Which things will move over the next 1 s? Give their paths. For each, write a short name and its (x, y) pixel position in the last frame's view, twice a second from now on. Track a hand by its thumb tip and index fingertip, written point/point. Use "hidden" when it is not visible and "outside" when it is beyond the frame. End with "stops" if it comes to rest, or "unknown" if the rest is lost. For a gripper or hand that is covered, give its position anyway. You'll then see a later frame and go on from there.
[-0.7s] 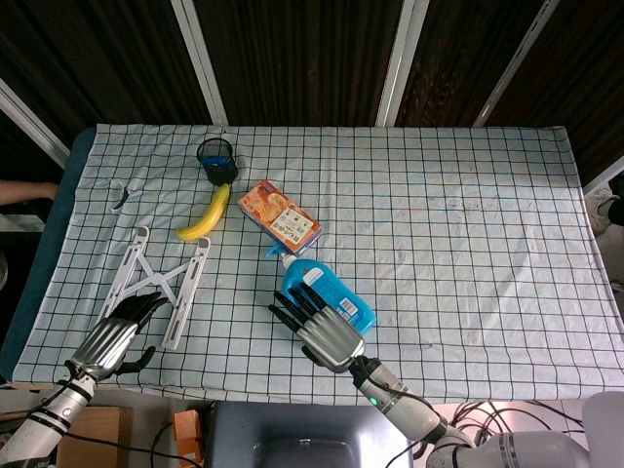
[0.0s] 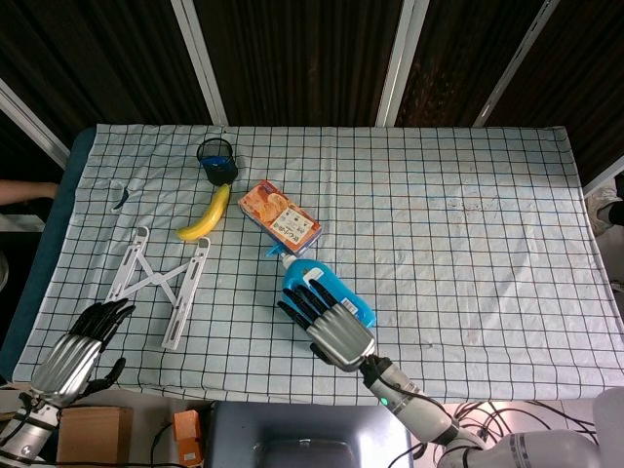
left robot hand: (123, 359)/(135, 307) (70, 406)/(71, 356) (62, 425)/(60, 375)
right robot hand: (312, 345)/(279, 303) (358, 338)/(328, 293) (372, 343)/(343, 300)

